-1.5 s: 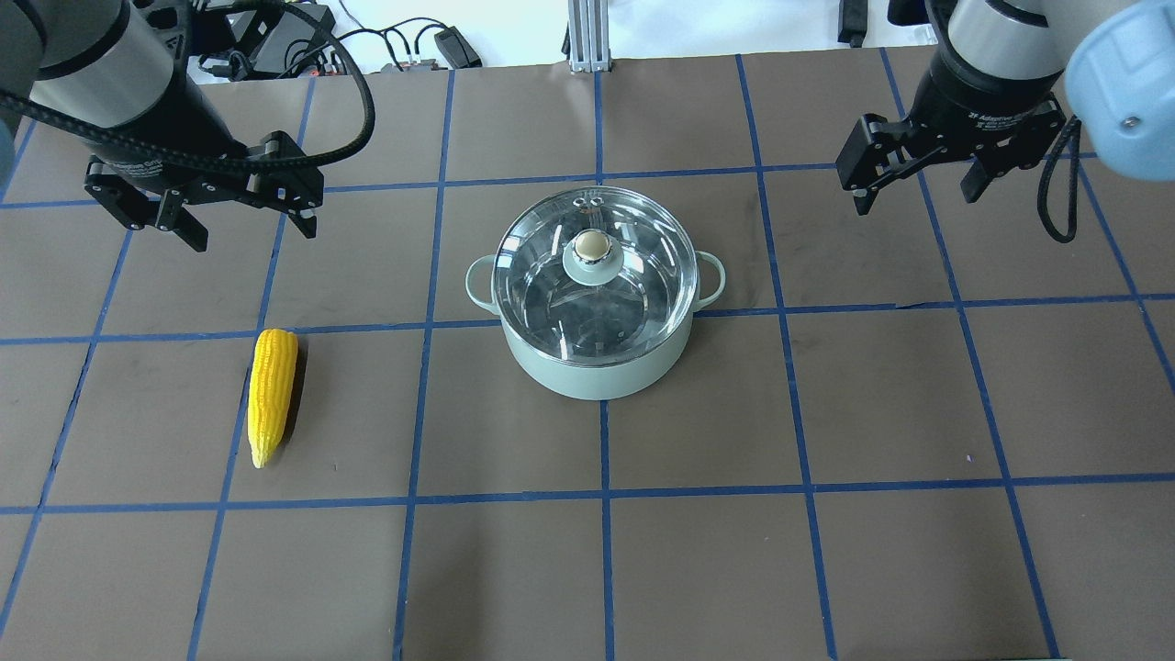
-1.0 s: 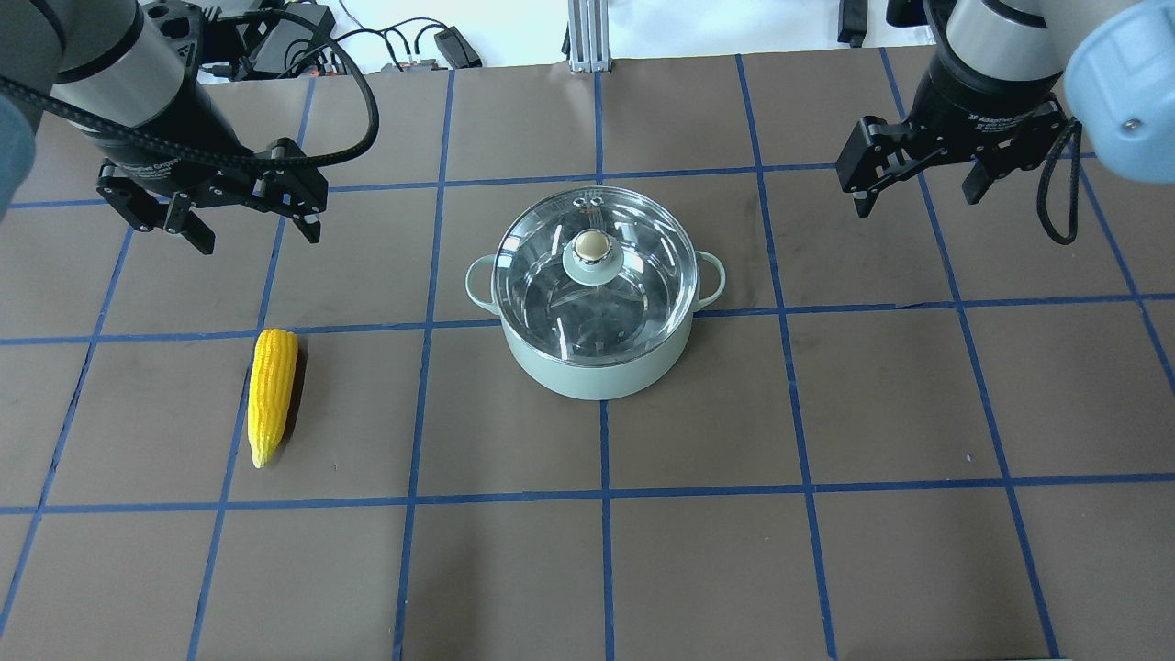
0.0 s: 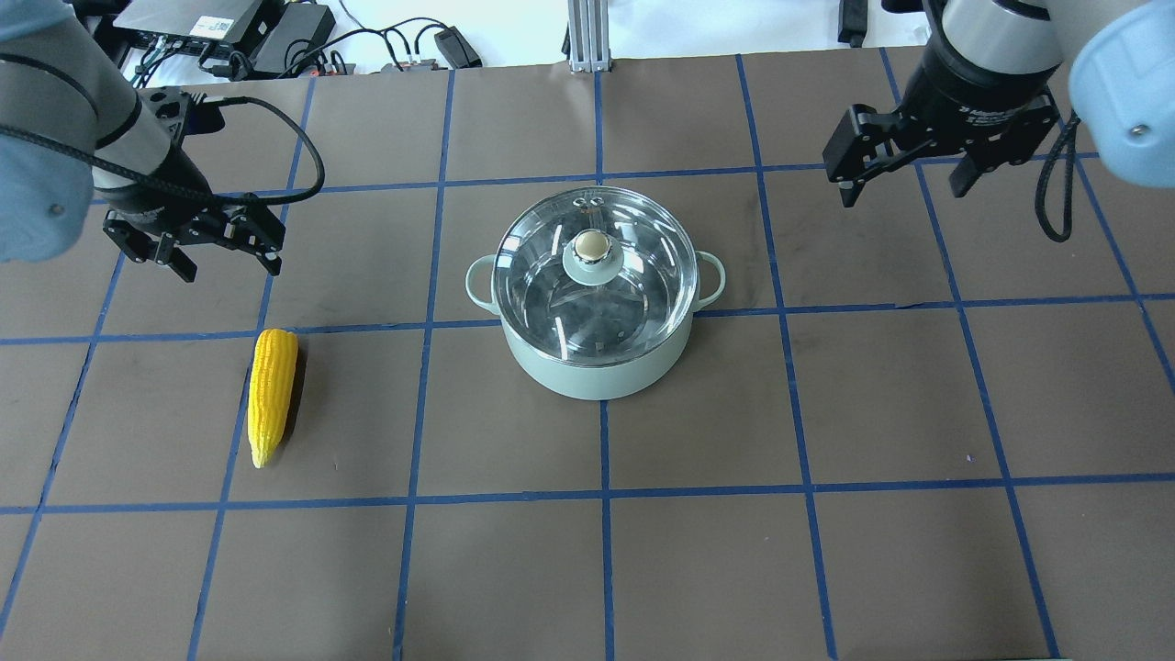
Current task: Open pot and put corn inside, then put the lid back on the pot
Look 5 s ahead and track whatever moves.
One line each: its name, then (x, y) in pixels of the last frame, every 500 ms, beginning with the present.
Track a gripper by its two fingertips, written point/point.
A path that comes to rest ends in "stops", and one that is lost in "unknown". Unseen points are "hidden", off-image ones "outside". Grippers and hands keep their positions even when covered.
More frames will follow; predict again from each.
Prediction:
yellow corn cob: (272, 397) (272, 397) (272, 397) (271, 397) (269, 398) (256, 409) (249, 419) (246, 422) (246, 422) (260, 413) (295, 378)
glass pot lid with knob: (595, 274) (595, 274) (595, 274) (595, 274) (595, 274) (595, 274) (595, 274) (593, 274) (583, 274) (621, 254) (745, 219)
robot's left gripper: (197, 275)/(275, 268) (222, 334)/(292, 324) (229, 355)/(293, 343) (237, 358)/(297, 347) (257, 359)/(287, 355) (250, 368)/(271, 366) (244, 379)/(266, 377) (244, 379)/(266, 377) (243, 377)/(264, 375) (252, 374)/(274, 372) (286, 334)/(309, 332)
robot's right gripper: (853, 199)/(957, 190) (687, 190)/(776, 187) (586, 230)/(669, 235) (566, 254)/(645, 262) (558, 258)/(635, 265) (562, 260)/(626, 265) (573, 260)/(613, 263) (574, 259)/(614, 262) (563, 260)/(604, 264) (586, 234)/(631, 238) (731, 182)/(780, 185)

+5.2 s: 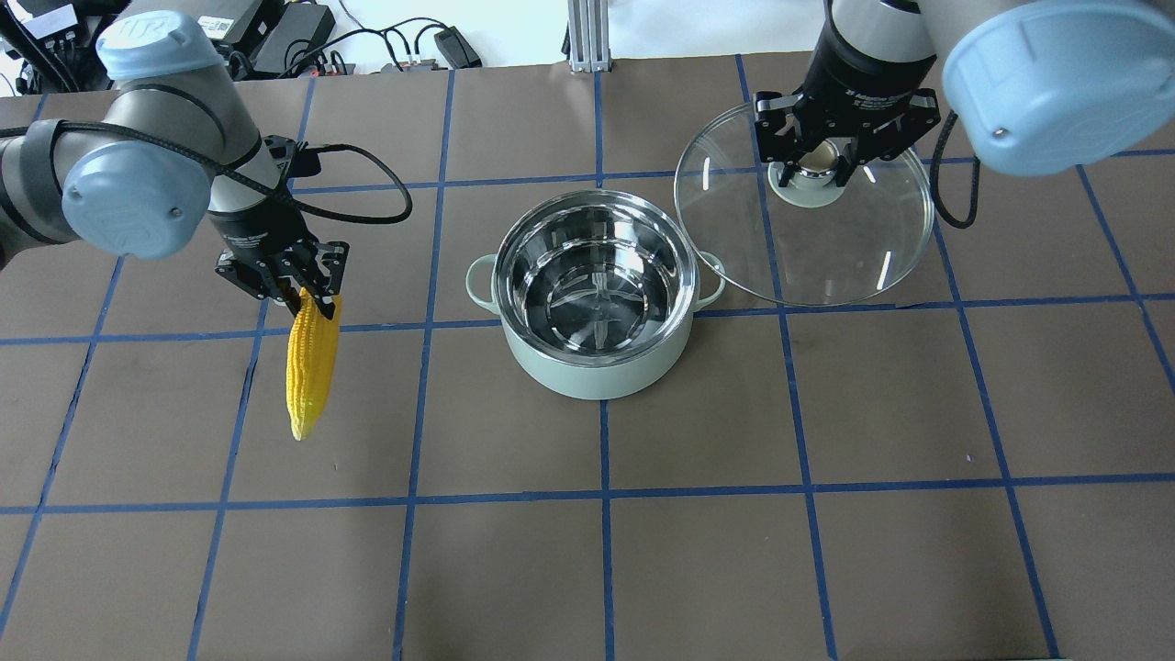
yellow corn cob: (312, 362) (404, 335) (495, 311) (537, 278) (563, 252) (566, 260) (569, 267) (575, 273) (579, 270) (596, 284) (589, 292)
glass pot lid with knob: (804, 202) (838, 208) (871, 213) (876, 212) (880, 211) (881, 211) (881, 211) (881, 211) (881, 211) (881, 211) (848, 213)
robot's left gripper: (304, 316)/(328, 315) (388, 278)/(414, 276) (481, 258)/(508, 256) (545, 246)/(571, 243) (547, 189)/(572, 187) (550, 196)/(574, 194) (554, 223)/(577, 221) (556, 235)/(579, 232) (558, 228)/(582, 223) (549, 227)/(593, 218) (535, 212)/(592, 200)
robot's right gripper: (782, 179)/(833, 179) (824, 200)/(877, 195) (853, 191)/(907, 187) stops

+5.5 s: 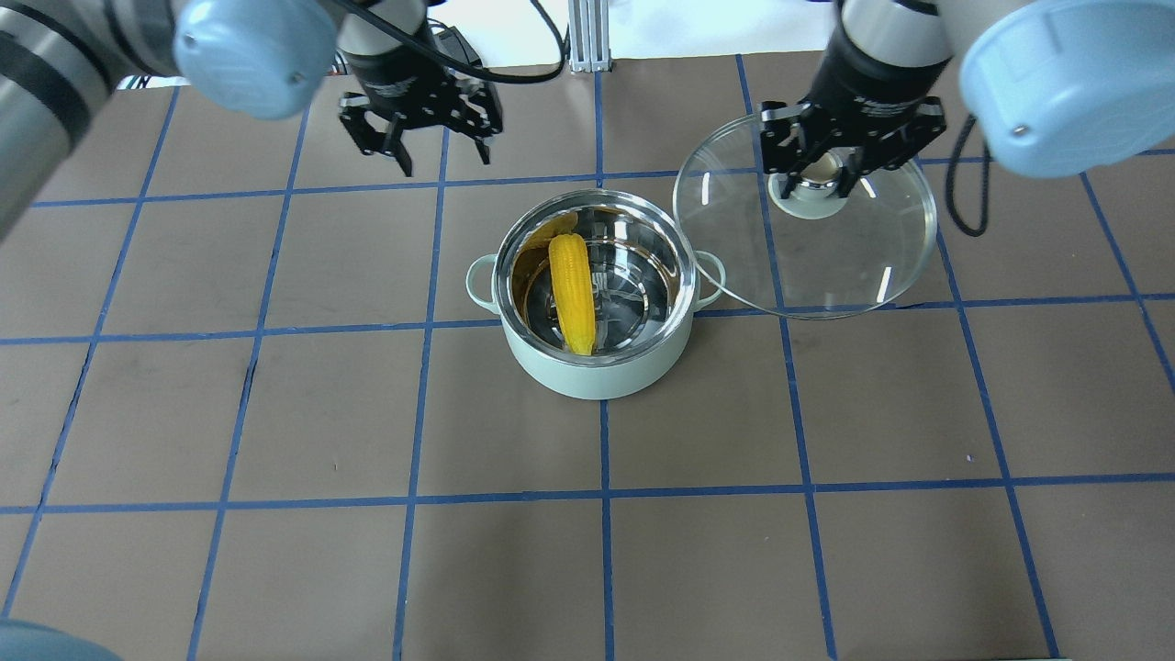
glass pot lid with knob: (804, 215) (620, 250) (601, 263) (592, 270) (591, 274) stops
robot's left gripper: (416, 171)/(486, 159) (243, 148)/(328, 138) (206, 152)/(299, 139) (210, 144)/(305, 132) (215, 155)/(310, 143) (223, 167)/(318, 154) (227, 172)/(320, 158) (227, 172)/(321, 159) (226, 170)/(320, 158) stops
robot's right gripper: (791, 191)/(843, 190) (606, 227)/(652, 231) (575, 244)/(619, 248) (574, 254)/(617, 259) (571, 255)/(613, 261) (572, 260)/(613, 267) stops

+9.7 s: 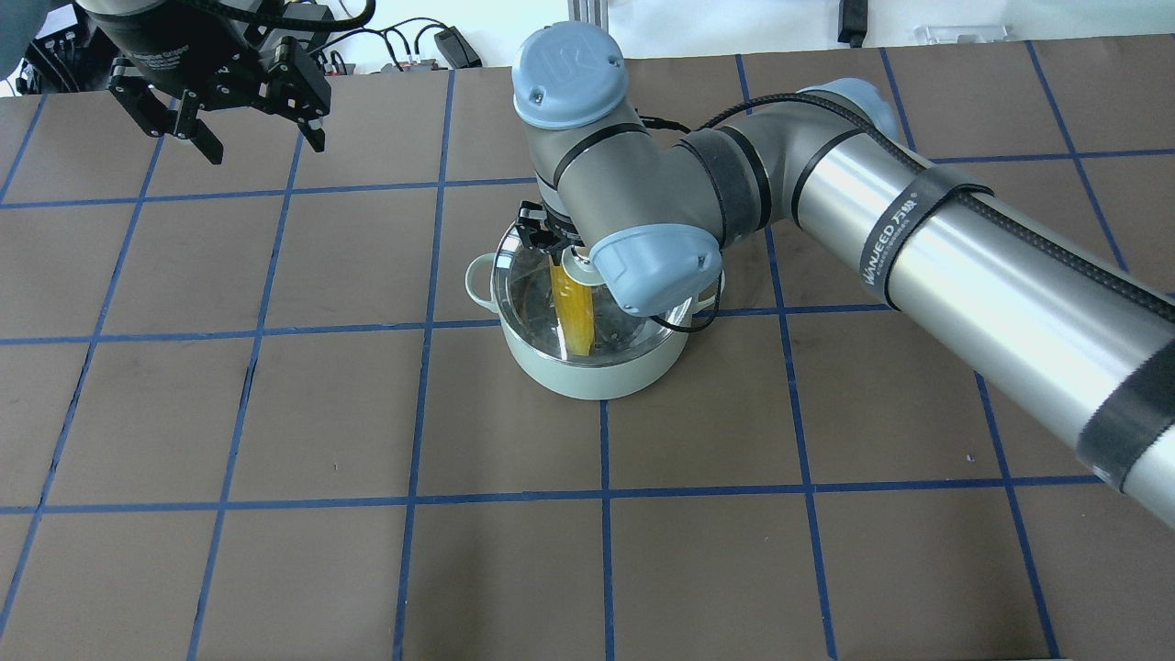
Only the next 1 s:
robot's right gripper: (566, 261)/(622, 269) (552, 241)/(629, 252) (602, 220)/(695, 229)

